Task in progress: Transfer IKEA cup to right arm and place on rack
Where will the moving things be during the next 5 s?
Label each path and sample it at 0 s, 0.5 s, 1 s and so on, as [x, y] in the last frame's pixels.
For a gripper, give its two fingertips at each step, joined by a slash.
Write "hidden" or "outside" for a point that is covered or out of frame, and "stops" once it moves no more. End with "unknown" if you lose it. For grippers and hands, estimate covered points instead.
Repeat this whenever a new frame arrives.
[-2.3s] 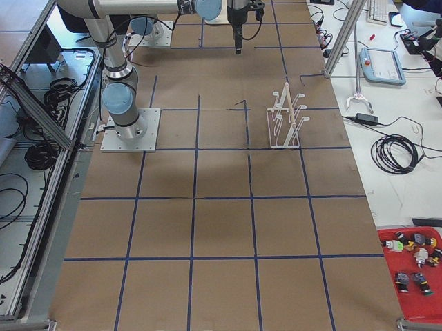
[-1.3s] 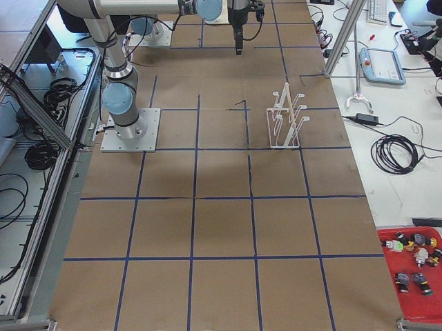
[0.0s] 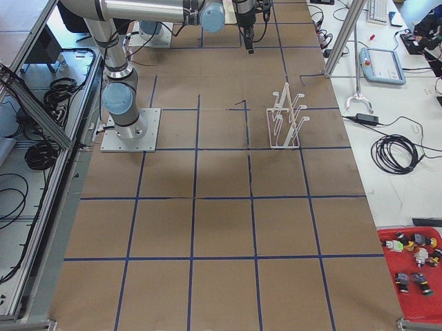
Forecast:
robot's left gripper: outside outside outside/[237, 3] [231, 4]/[232, 11] [232, 11]/[232, 18] [232, 12]/[232, 19] [233, 15]/[233, 17] [235, 10]/[235, 10] outside outside outside
robot's right gripper: [252, 38]/[252, 53] [258, 32]/[255, 49] [256, 26]/[253, 46] [252, 18]/[247, 39] [249, 15]/[243, 35] [245, 10]/[239, 30] stops

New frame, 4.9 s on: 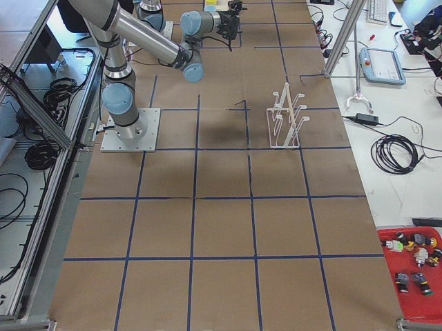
white cup: hidden hidden hidden [266, 1] [257, 6] [252, 10] [251, 12] stops
robot's left gripper: outside outside outside outside [247, 6]/[247, 6] [245, 9]/[245, 9] stops
robot's right gripper: [247, 10]/[242, 31] [247, 10]/[242, 30] [249, 12]/[242, 31] [250, 13]/[243, 31] [251, 16]/[242, 34] [251, 16]/[241, 32] [253, 11]/[242, 27] [257, 8]/[247, 23] [259, 8]/[248, 23] stops

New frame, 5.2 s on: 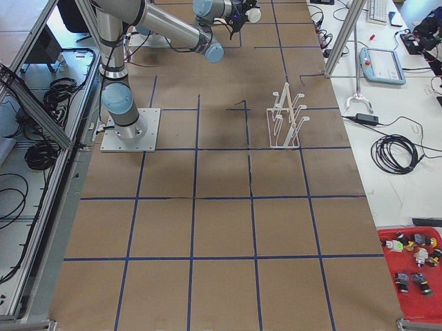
white cup: [253, 14] [253, 14] [253, 14] [261, 17] [275, 29] [291, 47] [307, 64] [312, 78] [306, 89] [299, 99] [298, 102]
robot's left gripper: [245, 11]/[245, 11] [249, 10]/[245, 10] [252, 8]/[241, 8] outside outside outside outside outside outside outside outside
robot's right gripper: [259, 8]/[251, 20] [259, 8]/[251, 20] [260, 8]/[252, 19] [265, 10]/[257, 21] [283, 20]/[277, 35] [297, 38]/[295, 53] [315, 55]/[316, 69] [317, 75]/[319, 88] [311, 82]/[312, 94] [306, 84]/[307, 97] [305, 80]/[306, 96]

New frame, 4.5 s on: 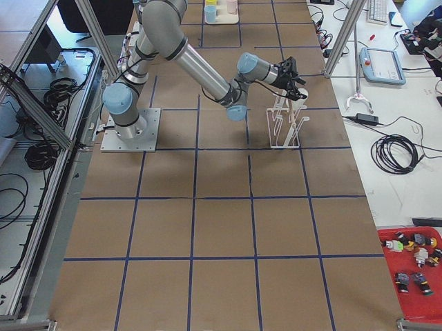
robot's left gripper: outside outside outside [212, 4]/[212, 11] [212, 9]/[212, 16] [211, 11]/[212, 17] [210, 13]/[211, 16] [212, 11]/[212, 11] outside outside outside
robot's right gripper: [306, 84]/[307, 97] [305, 80]/[306, 96] [306, 58]/[308, 74] [293, 22]/[296, 40] [273, 8]/[274, 29] [264, 3]/[261, 27] [256, 4]/[252, 26] [255, 3]/[249, 23] stops

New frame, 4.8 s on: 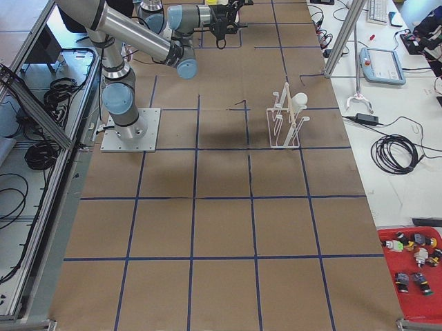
robot's left gripper: outside outside outside outside [248, 6]/[247, 6] [243, 11]/[243, 11] stops
robot's right gripper: [254, 5]/[248, 25] [254, 6]/[247, 25] [253, 10]/[246, 28] [252, 10]/[244, 28] [250, 8]/[241, 25] [249, 9]/[239, 25] [250, 10]/[240, 26] [255, 8]/[244, 24] [257, 7]/[246, 23] stops

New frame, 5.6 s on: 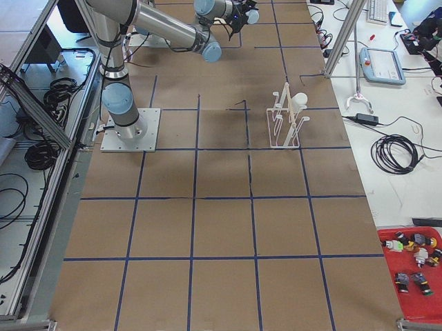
light blue cup: [252, 16] [252, 16] [252, 16] [253, 15] [263, 23] [278, 36] [290, 53] [301, 71] [308, 85] [315, 99] [320, 107]
robot's left gripper: [243, 12]/[242, 12] [243, 12]/[242, 12] [246, 11]/[240, 11] [250, 7]/[235, 8] outside/[242, 0] outside/[253, 0] outside outside outside outside outside
robot's right gripper: [257, 10]/[248, 23] [257, 10]/[249, 22] [257, 10]/[249, 21] [257, 9]/[249, 20] [266, 10]/[258, 22] [285, 25]/[278, 39] [298, 48]/[292, 64] [305, 64]/[303, 79] [318, 83]/[319, 97] [326, 96]/[329, 108] [320, 102]/[322, 115]

